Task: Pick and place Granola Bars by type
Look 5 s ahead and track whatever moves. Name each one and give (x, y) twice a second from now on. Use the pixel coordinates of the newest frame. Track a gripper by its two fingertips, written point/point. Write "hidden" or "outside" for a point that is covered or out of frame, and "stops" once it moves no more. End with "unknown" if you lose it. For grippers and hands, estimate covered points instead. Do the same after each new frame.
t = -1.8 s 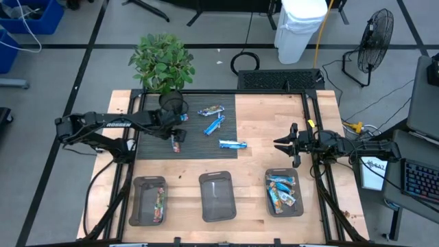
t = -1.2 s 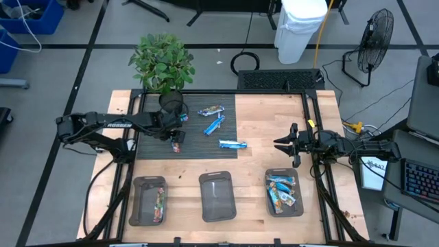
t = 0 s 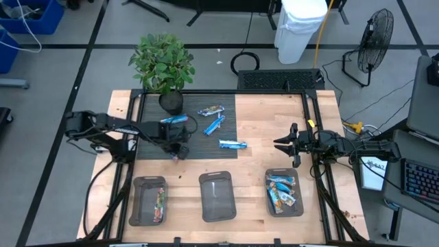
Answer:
red granola bar: (173, 150) (174, 161) (174, 169) (165, 161) (163, 162) (166, 159) (162, 153) (165, 178) (157, 197) (153, 202) (152, 202)
robot's left gripper: (176, 152)/(177, 152) (181, 161)/(182, 162) (175, 170)/(175, 171) (169, 162)/(169, 163) (167, 166)/(167, 167) (169, 162)/(168, 163) (166, 154)/(166, 154) (169, 180)/(169, 180) (155, 201)/(155, 201) (147, 205)/(148, 206) (145, 201)/(147, 202)

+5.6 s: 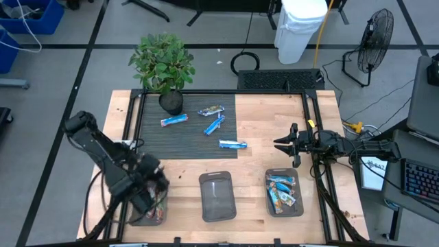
blue granola bar with red end: (174, 120) (174, 120) (174, 120) (174, 120) (172, 122) (169, 126) (170, 127) (172, 134) (174, 142) (176, 143) (179, 142)
blue and white granola bar: (233, 144) (233, 144) (233, 144) (233, 145) (231, 148) (226, 158) (226, 158) (226, 158) (226, 158) (227, 156) (232, 151)
blue granola bar: (214, 125) (214, 125) (214, 125) (214, 125) (212, 128) (209, 137) (209, 137) (209, 137) (209, 137) (210, 135) (213, 132)
silver and navy granola bar: (211, 110) (211, 110) (211, 110) (211, 111) (210, 114) (208, 121) (208, 121) (208, 121) (208, 121) (209, 120) (210, 117)
robot's left gripper: (158, 160)/(164, 166) (167, 125)/(168, 126) (178, 119)/(178, 119) (178, 122)/(178, 122) (172, 131)/(172, 131) (174, 125)/(174, 125) (170, 126)/(170, 126) (175, 139)/(175, 139) (175, 149)/(175, 149) (174, 159)/(174, 160) (185, 156)/(185, 156)

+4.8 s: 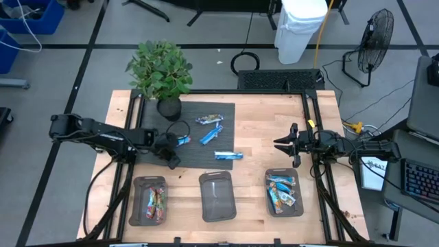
blue granola bar with red end: (177, 143) (182, 141) (182, 141) (182, 141) (182, 140) (180, 144) (161, 168) (142, 188) (144, 190) (147, 191) (147, 192)
blue and white granola bar: (228, 155) (235, 148) stops
robot's left gripper: (177, 160)/(177, 160) (184, 153)/(184, 153) (183, 142)/(185, 146) (177, 140)/(182, 147) (177, 143)/(181, 148) (181, 140)/(181, 140) (152, 170)/(152, 170) (134, 192)/(134, 192) (138, 194)/(138, 194) stops

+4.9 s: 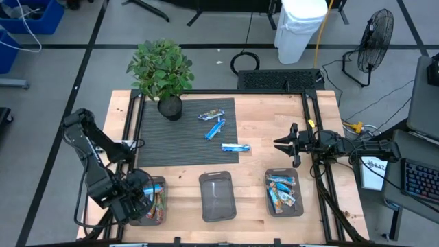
blue granola bar with red end: (147, 191) (147, 197) (146, 202) stops
robot's left gripper: (141, 194)/(141, 194) (141, 193)/(141, 193) (141, 193)/(142, 194) (159, 170)/(162, 176) (166, 155)/(167, 156) (170, 148)/(170, 148) (170, 143)/(170, 143) stops
robot's right gripper: (273, 146)/(273, 143) (273, 146)/(273, 143) (273, 146)/(273, 143) (273, 146)/(273, 143) (273, 146)/(273, 143) (273, 146)/(273, 143) (273, 146)/(273, 143) (273, 146)/(273, 143) (273, 146)/(273, 143) (274, 145)/(274, 142) (282, 134)/(282, 131)

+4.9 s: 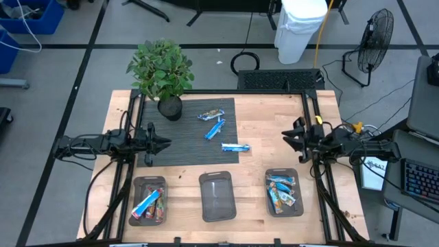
blue and white granola bar: (235, 148) (235, 148) (235, 148) (235, 147) (234, 146) (228, 152) (220, 183) (216, 192) stops
robot's right gripper: (281, 138)/(280, 134) (261, 123)/(262, 119) (243, 145)/(244, 139) (240, 152)/(242, 143) (239, 146)/(240, 144) (234, 153)/(234, 152) (228, 185)/(228, 184) (225, 201)/(225, 200) (222, 195)/(222, 195) (223, 197)/(221, 193) (222, 192)/(220, 186)

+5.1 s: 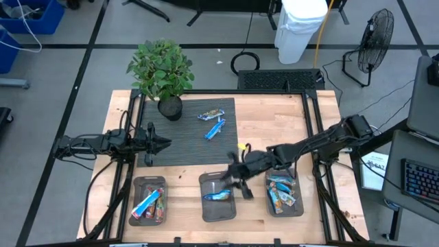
robot's right gripper: (221, 186)/(219, 180) (216, 103)/(217, 101) (212, 112)/(214, 106) (217, 115)/(220, 109) (220, 114)/(222, 109) (215, 111)/(217, 107) (215, 107)/(215, 107) (189, 111)/(189, 111) (197, 108)/(197, 108) (212, 111)/(212, 111) (224, 117)/(224, 117)

